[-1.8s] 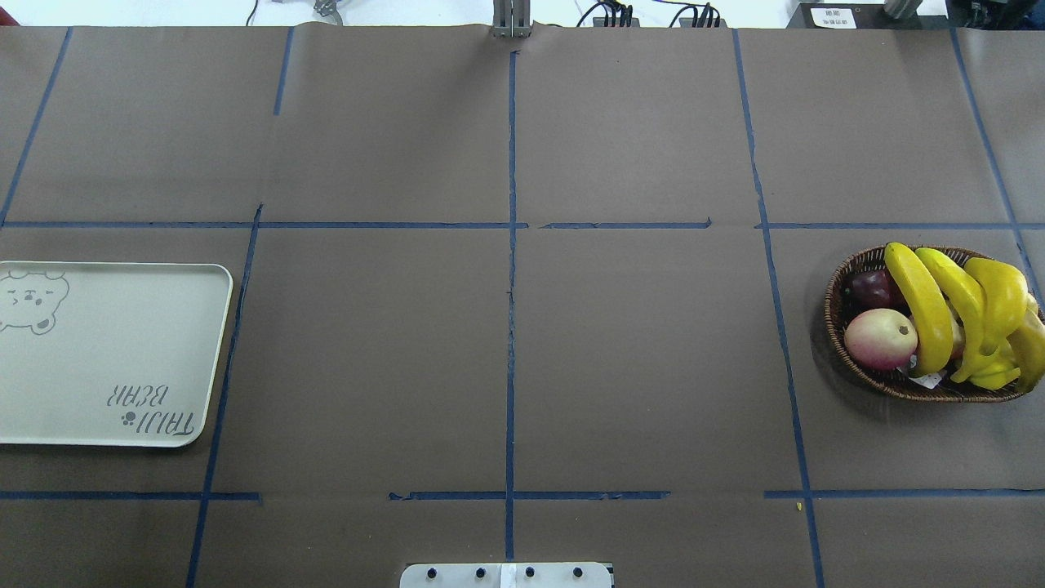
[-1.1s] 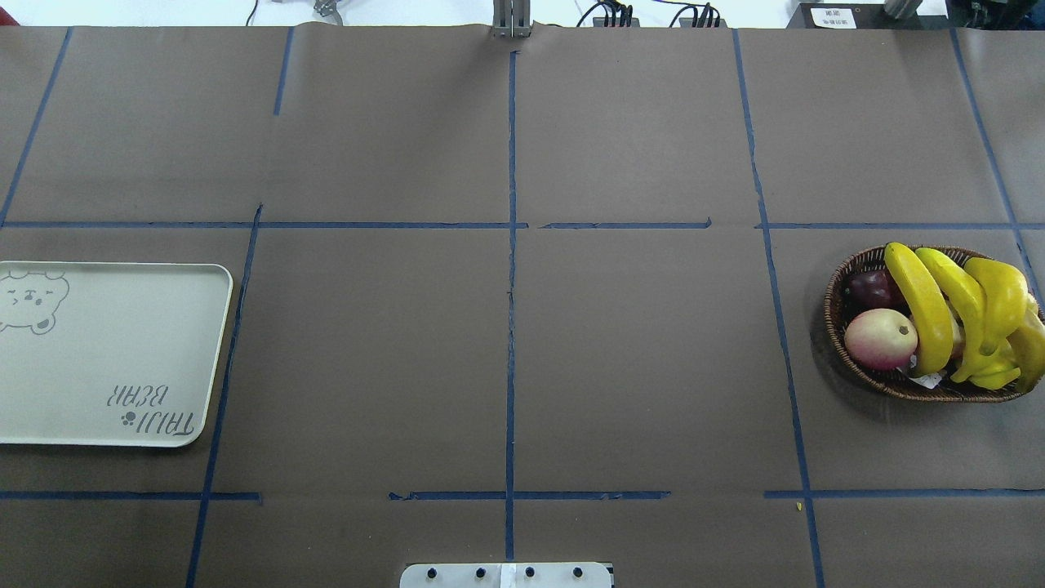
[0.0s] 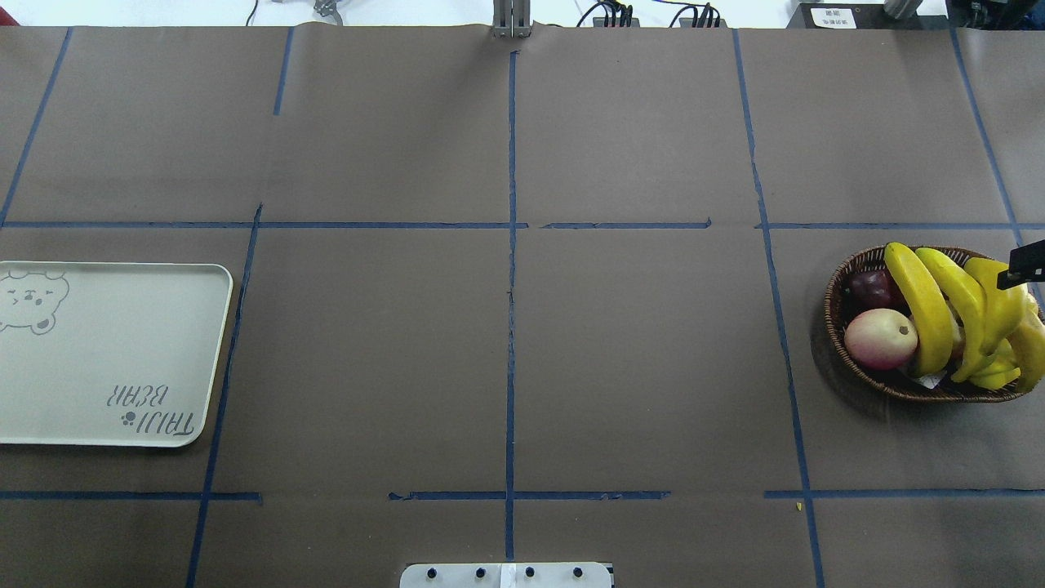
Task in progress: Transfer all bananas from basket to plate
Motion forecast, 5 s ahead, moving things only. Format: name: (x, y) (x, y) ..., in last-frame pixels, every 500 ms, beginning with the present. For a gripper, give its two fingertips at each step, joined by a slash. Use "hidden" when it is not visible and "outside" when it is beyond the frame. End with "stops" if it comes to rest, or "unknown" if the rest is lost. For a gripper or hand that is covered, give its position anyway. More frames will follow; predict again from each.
short thick yellow banana: (1001, 299) (1001, 299) (1001, 299) (1012, 275) (977, 225) (887, 206) (765, 212) (630, 233) (543, 258) (459, 281) (444, 278)
robot's left gripper: outside outside outside outside outside outside outside (125, 206)/(179, 182) (275, 212)/(332, 164) (378, 218)/(431, 159) (406, 261)/(458, 205)
robot's right gripper: (1005, 282)/outside (979, 299)/(1043, 315) (985, 309)/(1021, 317) (1001, 290)/(1030, 296) (983, 236)/(1011, 239) (876, 223)/(901, 223) (759, 232)/(780, 234) (619, 255)/(640, 259) (498, 300)/(522, 301) (437, 314)/(464, 316) (425, 312)/(453, 314)

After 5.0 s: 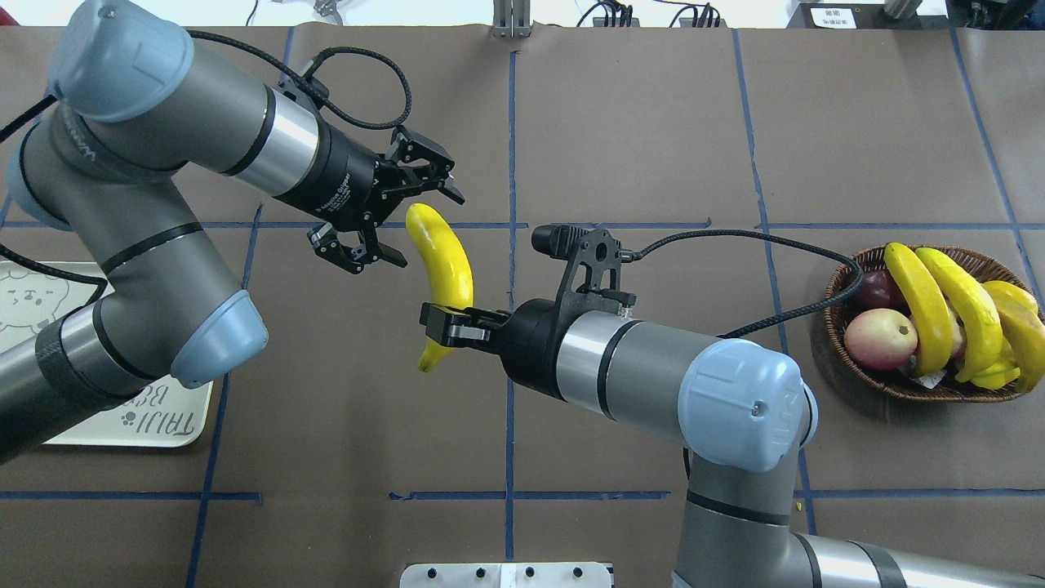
short thick yellow banana: (444, 278) (446, 278) (447, 280) (403, 282) (267, 290) (113, 304) (34, 325) (13, 333) stops
robot's left gripper: (406, 262)/(459, 206) (423, 276)/(470, 220) (443, 263)/(464, 239) (420, 262)/(440, 238) (279, 263)/(297, 245) (113, 279)/(134, 264) (25, 308)/(46, 295) outside/(17, 297) outside/(0, 250) outside/(21, 221) outside/(32, 224)
robot's right gripper: (425, 312)/(453, 314) (426, 313)/(454, 315) (421, 313)/(459, 316) (427, 309)/(493, 315) (513, 268)/(579, 280) (586, 252)/(653, 260) (610, 251)/(676, 256) (612, 251)/(678, 256) (651, 269)/(716, 269) (792, 321)/(857, 308) (950, 340)/(1011, 312)

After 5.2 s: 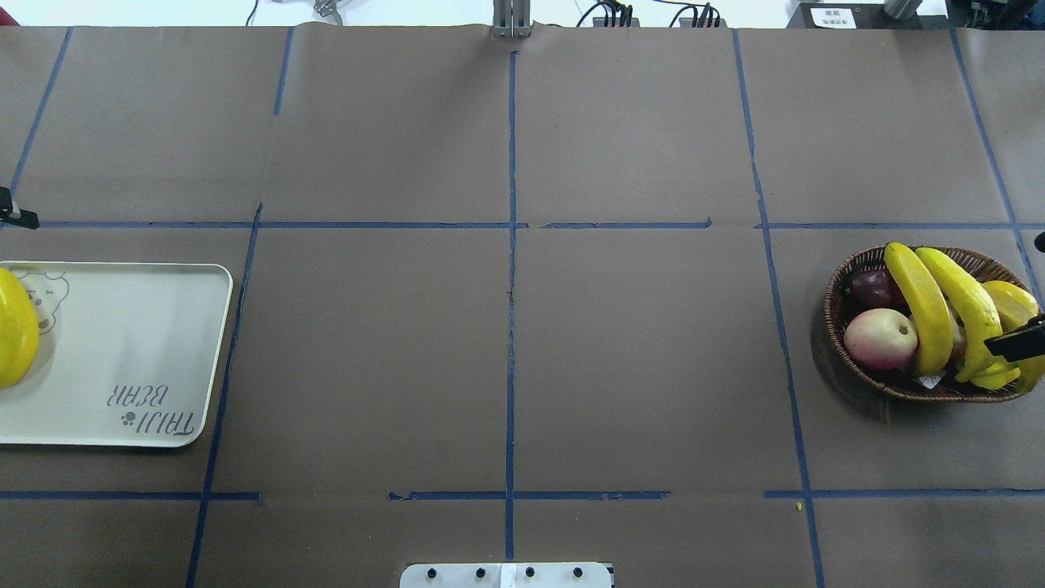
darker yellow banana: (1022, 335) (1022, 335) (1022, 335) (1024, 333) (1022, 313) (1017, 263) (987, 201) (872, 191) (747, 200) (639, 209) (565, 226)
robot's left gripper: outside/(33, 225) outside/(36, 227) outside/(36, 228) outside/(35, 229) outside/(35, 230) outside/(36, 230) (12, 262)/(60, 235) (106, 232)/(149, 206) (250, 229)/(292, 189) (365, 229)/(401, 172) (447, 227)/(473, 160)
robot's right gripper: (989, 345)/outside (1023, 348)/outside (1022, 347)/outside (1016, 350)/outside (1016, 347)/(1037, 336) outside (1011, 239)/(1034, 232) (877, 220)/(896, 212) (753, 229)/(772, 225) (609, 239)/(631, 239) (520, 269)/(545, 269)

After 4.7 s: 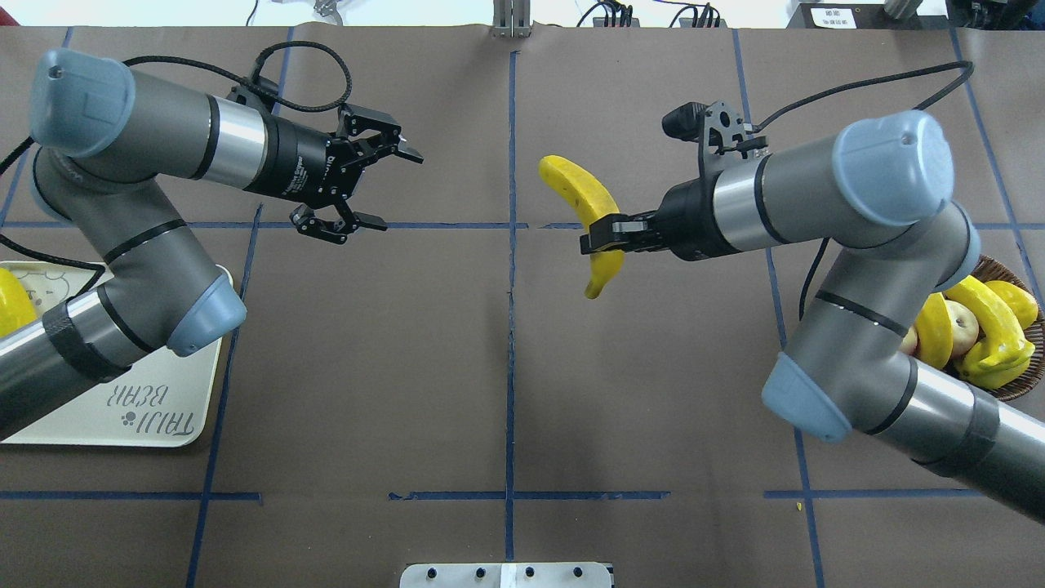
darker yellow banana: (588, 214) (545, 237) (504, 258) (506, 257) (498, 255) (437, 256) (298, 274) (113, 317) (51, 333) stops
robot's left gripper: (407, 217)/(437, 153) (466, 248)/(493, 182) (490, 253)/(515, 190) (503, 228)/(510, 205) (493, 224)/(500, 201) (419, 231)/(427, 211) (240, 239)/(252, 223) (96, 297)/(112, 284) (18, 308)/(45, 290) outside/(22, 250) outside/(46, 221)
robot's right gripper: (555, 256)/(579, 256) (505, 274)/(530, 274) (490, 287)/(516, 287) (484, 290)/(517, 290) (485, 283)/(548, 284) (554, 251)/(618, 260) (649, 240)/(714, 240) (727, 238)/(793, 226) (741, 240)/(808, 227) (808, 251)/(873, 233) (948, 301)/(1010, 274)

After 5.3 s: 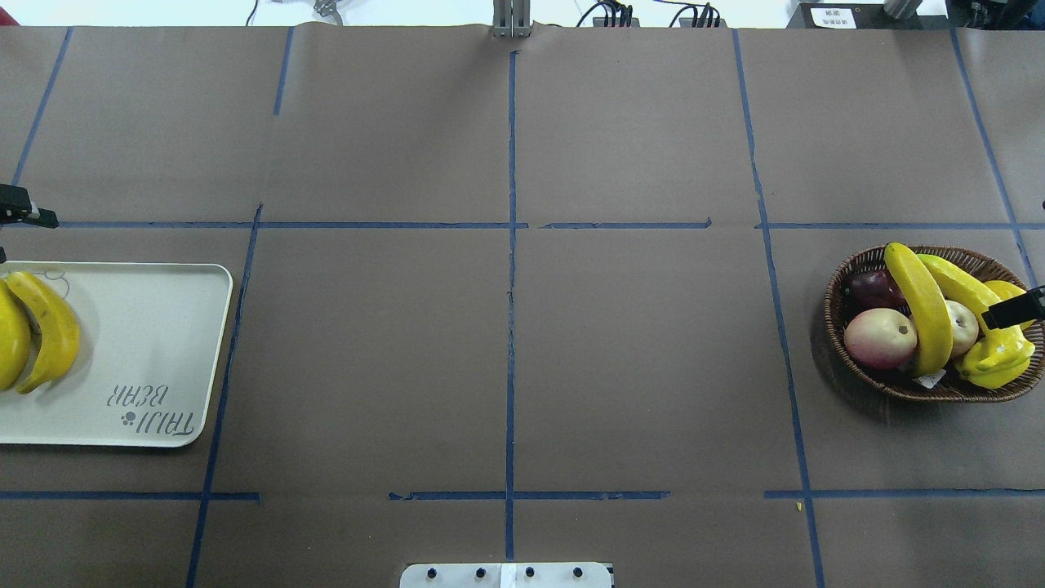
long bright yellow banana: (981, 307) (981, 307) (982, 308) (983, 310) (983, 312) (991, 275) (948, 204) (806, 174) (669, 204) (593, 225) (555, 240)
robot's left gripper: (3, 255)/(52, 222) (8, 254)/(57, 222) (9, 253)/(57, 222) (9, 253)/(58, 222) (10, 253)/(58, 221) (10, 253)/(59, 221) (62, 246)/(109, 213) (192, 222)/(233, 176) (295, 208)/(336, 152) (372, 219)/(413, 160) (459, 248)/(497, 186)
robot's right gripper: (989, 320)/outside (997, 324)/outside (991, 340)/outside (985, 349)/(1035, 347) (989, 349)/(1024, 347) (1003, 317)/(1035, 316) (969, 247)/(999, 244) (814, 218)/(841, 214) (673, 250)/(701, 246) (590, 275)/(620, 271) (526, 287)/(555, 284)

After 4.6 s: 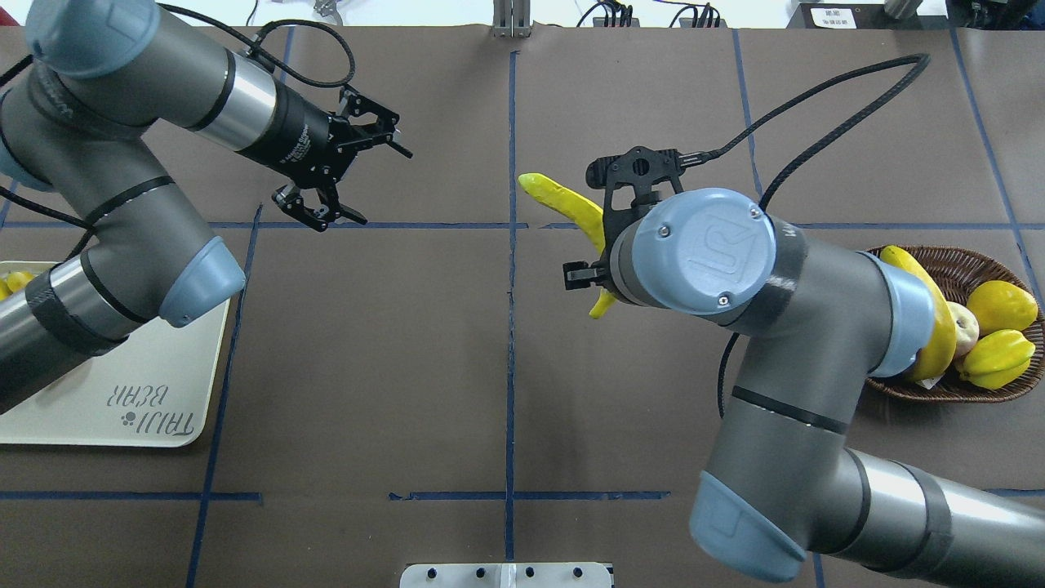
long bright yellow banana: (580, 229) (549, 242) (519, 255) (519, 255) (517, 252) (462, 250) (338, 266) (199, 292) (96, 306) (78, 316) (82, 322)
robot's left gripper: (392, 224)/(433, 164) (467, 255)/(504, 193) (480, 271)/(515, 213) (496, 253)/(510, 228) (491, 244)/(505, 219) (458, 243)/(472, 219) (341, 244)/(358, 223) (194, 287)/(215, 270) (90, 300)/(115, 287) (52, 305)/(93, 287) (42, 304)/(99, 275)
robot's right gripper: (573, 277)/(603, 273) (519, 288)/(549, 286) (509, 287)/(539, 285) (511, 289)/(541, 287) (492, 295)/(564, 289) (519, 291)/(598, 284) (617, 259)/(695, 247) (748, 237)/(821, 214) (828, 235)/(897, 209) (834, 236)/(903, 211) (842, 242)/(912, 217)

